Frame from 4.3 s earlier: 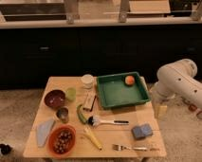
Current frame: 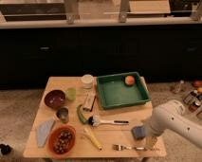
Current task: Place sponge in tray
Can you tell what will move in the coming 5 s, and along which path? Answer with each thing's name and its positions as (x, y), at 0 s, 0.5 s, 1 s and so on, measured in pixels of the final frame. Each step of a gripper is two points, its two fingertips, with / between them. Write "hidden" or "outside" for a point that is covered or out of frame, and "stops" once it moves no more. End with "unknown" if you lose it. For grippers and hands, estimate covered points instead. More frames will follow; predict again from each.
blue sponge: (142, 131) (142, 131) (142, 131) (142, 130) (142, 128) (142, 126) (142, 124) (142, 123) (142, 121) (142, 119) (141, 117)
robot's right gripper: (147, 148)/(142, 124) (146, 144)/(142, 130) (146, 145)/(142, 127) (151, 144)/(142, 121) (151, 145)/(140, 123) (151, 146)/(140, 124) (149, 142)/(141, 127) (147, 140)/(143, 133) (146, 136)/(145, 135) (148, 132)/(148, 130) (147, 124)/(147, 123)

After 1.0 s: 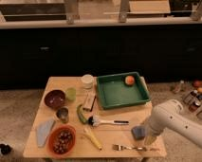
blue sponge: (142, 131) (142, 130) (142, 128) (142, 126) (142, 124) (142, 123) (142, 121) (142, 119) (141, 117) (141, 115) (141, 113)
robot's right gripper: (146, 145)/(142, 127) (151, 144)/(142, 121) (151, 145)/(140, 123) (151, 146)/(140, 124) (149, 142)/(141, 127) (147, 140)/(143, 133) (146, 136)/(145, 135) (148, 132)/(148, 130) (147, 124)/(147, 123) (147, 120)/(146, 118) (145, 114)/(145, 112)

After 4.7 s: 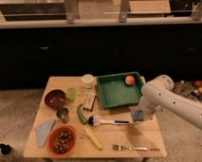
blue sponge: (141, 115) (140, 112) (139, 109) (138, 106) (137, 103) (136, 101) (134, 98) (133, 95) (132, 92) (131, 89) (130, 86)
robot's right gripper: (144, 117)/(143, 116) (144, 111)/(143, 110) (141, 106)/(140, 105) (139, 103)/(138, 102) (137, 98)/(136, 97) (135, 95)/(134, 94) (134, 92)/(133, 91) (133, 91)/(132, 90) (132, 90)/(131, 89) stops

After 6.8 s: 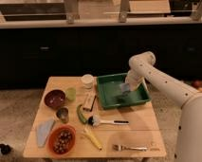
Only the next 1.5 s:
blue sponge: (129, 87) (125, 88) (122, 90) (121, 92)
robot's right gripper: (130, 89)/(129, 88) (128, 90)/(127, 90) (127, 94)/(123, 90) (129, 99)/(118, 86)

